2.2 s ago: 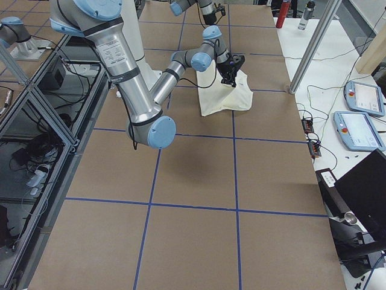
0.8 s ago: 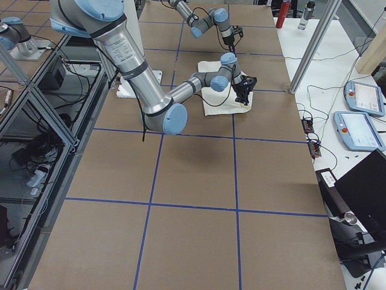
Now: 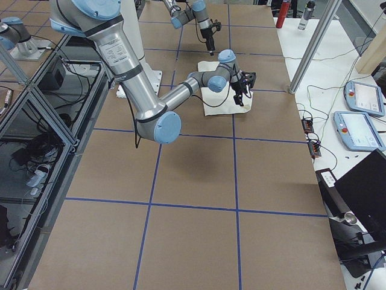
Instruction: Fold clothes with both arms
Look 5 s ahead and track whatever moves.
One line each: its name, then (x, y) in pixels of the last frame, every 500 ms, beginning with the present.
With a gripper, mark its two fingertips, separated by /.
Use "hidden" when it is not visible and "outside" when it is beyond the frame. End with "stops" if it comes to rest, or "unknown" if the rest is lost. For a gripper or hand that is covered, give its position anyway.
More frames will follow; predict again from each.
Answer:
cream shirt: (224, 88) (224, 88) (224, 88) (225, 87) (226, 84) (227, 81) (238, 78) (242, 77) stops
robot's left gripper: (215, 51)/(213, 56) (204, 59)/(203, 61) (202, 64)/(201, 66) (201, 65)/(201, 65) (210, 60)/(210, 60) (235, 54)/(235, 55) (257, 56)/(257, 56) (260, 50)/(260, 54) (253, 43)/(250, 49) stops
robot's right gripper: (246, 94)/(243, 106) (246, 94)/(242, 106) (246, 94)/(242, 106) (246, 95)/(242, 106) (246, 95)/(242, 107) (246, 95)/(243, 107) (247, 95)/(243, 107) (246, 91)/(242, 102) (245, 86)/(241, 96) (239, 89)/(236, 97) (235, 94)/(233, 100)

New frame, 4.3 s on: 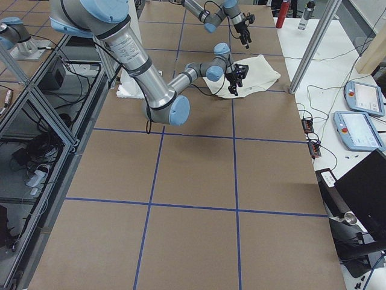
cream shirt: (242, 77) (243, 77) (243, 77) (243, 77) (243, 77) (238, 81) (232, 85) (226, 90) stops
robot's left gripper: (251, 43)/(249, 49) (250, 44)/(248, 49) (250, 44)/(248, 50) (250, 44)/(248, 50) (250, 44)/(247, 50) (250, 45)/(247, 50) (249, 46)/(246, 51) (247, 47)/(245, 52) (237, 43)/(234, 47) (229, 31)/(225, 35) (228, 30)/(224, 34)
robot's right gripper: (241, 87)/(237, 95) (236, 93)/(234, 99) (234, 96)/(232, 100) (234, 96)/(232, 100) (234, 96)/(233, 96) (233, 95)/(233, 95) (213, 97)/(213, 97) (202, 96)/(201, 99) (200, 81)/(199, 92) (201, 76)/(201, 87) (197, 79)/(200, 88)

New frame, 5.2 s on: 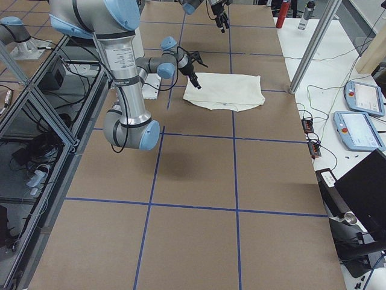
robot's left gripper: (228, 30)/(224, 34) (228, 30)/(224, 34) (228, 30)/(224, 34) (228, 30)/(224, 34) (228, 30)/(224, 34) (228, 30)/(224, 35) (228, 30)/(224, 35) (225, 32)/(222, 35) (211, 46)/(211, 47) (193, 63)/(194, 64) (187, 74)/(188, 75)
robot's right gripper: (192, 83)/(197, 90) (185, 91)/(190, 96) (185, 94)/(188, 97) (185, 95)/(186, 95) (187, 96)/(187, 97) (184, 104)/(184, 104) (182, 101)/(182, 104) (191, 80)/(190, 92) (196, 78)/(194, 92) (200, 85)/(197, 100) (200, 86)/(197, 101)

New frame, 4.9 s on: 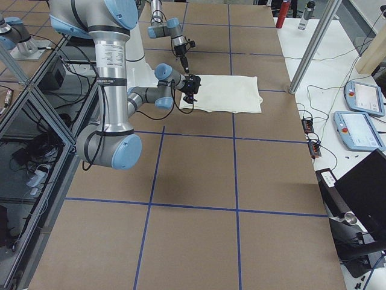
robot's right gripper: (200, 86)/(197, 101) (200, 86)/(197, 101) (201, 86)/(197, 101) (201, 87)/(197, 101) (201, 87)/(197, 101) (201, 87)/(197, 101) (201, 88)/(196, 102) (200, 92)/(194, 104) (195, 91)/(187, 100) (190, 95)/(182, 103) (189, 98)/(181, 105)

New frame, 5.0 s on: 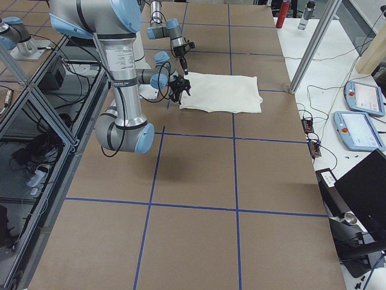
cream shirt: (221, 93) (222, 93) (222, 93) (223, 92) (215, 90) (208, 86) (204, 85) (207, 86) (209, 87) (211, 88) (213, 89)
robot's left gripper: (187, 75)/(187, 75) (187, 75)/(188, 75) (187, 75)/(187, 75) (187, 75)/(187, 75) (186, 70)/(186, 71) (181, 53)/(181, 53) (182, 51)/(182, 51) (196, 55)/(196, 55) (211, 56)/(211, 56) (219, 60)/(219, 60) (222, 63)/(222, 63)
robot's right gripper: (189, 98)/(181, 105) (190, 98)/(182, 105) (192, 97)/(185, 103) (191, 99)/(188, 101) (191, 97)/(191, 97) (184, 76)/(183, 77) (181, 75)/(180, 75) (195, 82)/(195, 83) (207, 85)/(207, 85) (216, 89)/(216, 89) (221, 91)/(221, 91)

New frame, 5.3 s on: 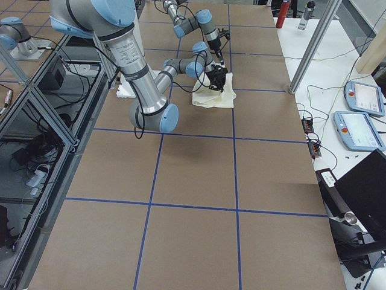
robot's left gripper: (223, 65)/(223, 65) (223, 66)/(224, 66) (223, 66)/(224, 67) (223, 59)/(224, 64) (223, 56)/(223, 61) (223, 55)/(223, 61) (223, 55)/(223, 61) (222, 56)/(223, 61) (220, 61)/(220, 66) (220, 66)/(219, 70) (219, 68)/(217, 70)
robot's right gripper: (223, 93)/(223, 93) (226, 93)/(226, 94) (229, 94)/(228, 95) (228, 83)/(222, 93) (214, 86)/(210, 96) (214, 90)/(212, 99) (221, 91)/(219, 100) (242, 91)/(240, 100) (257, 83)/(253, 93) stops

